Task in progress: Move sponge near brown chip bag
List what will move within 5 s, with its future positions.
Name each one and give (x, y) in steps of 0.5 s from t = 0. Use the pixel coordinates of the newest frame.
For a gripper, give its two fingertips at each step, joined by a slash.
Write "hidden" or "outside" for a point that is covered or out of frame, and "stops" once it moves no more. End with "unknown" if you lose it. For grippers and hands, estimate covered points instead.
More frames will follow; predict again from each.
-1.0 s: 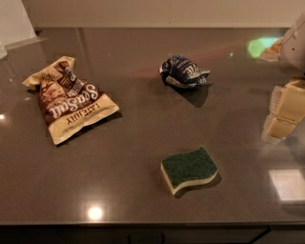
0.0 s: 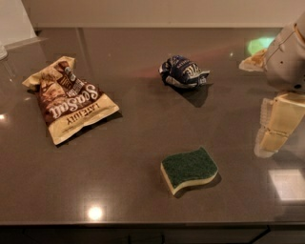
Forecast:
green and yellow sponge: (189, 170) (189, 170) (189, 170) (189, 170) (189, 170) (189, 170) (189, 170) (182, 159) (165, 142) (139, 132) (118, 127)
robot gripper: (240, 67)/(260, 154) (214, 85)/(243, 177) (193, 106)/(226, 202) (182, 119)/(215, 211) (175, 124)/(207, 212) (175, 130)/(201, 204) (175, 147)/(188, 185) (170, 142)/(181, 173) (154, 128)/(163, 155) (130, 117)/(136, 144) (109, 112)/(114, 137)

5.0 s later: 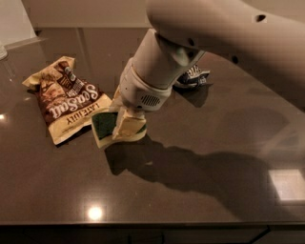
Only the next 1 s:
green and yellow sponge: (118, 127) (109, 123) (100, 119)
robot gripper: (109, 112)/(114, 137) (100, 109)/(104, 133) (91, 105)/(94, 130)

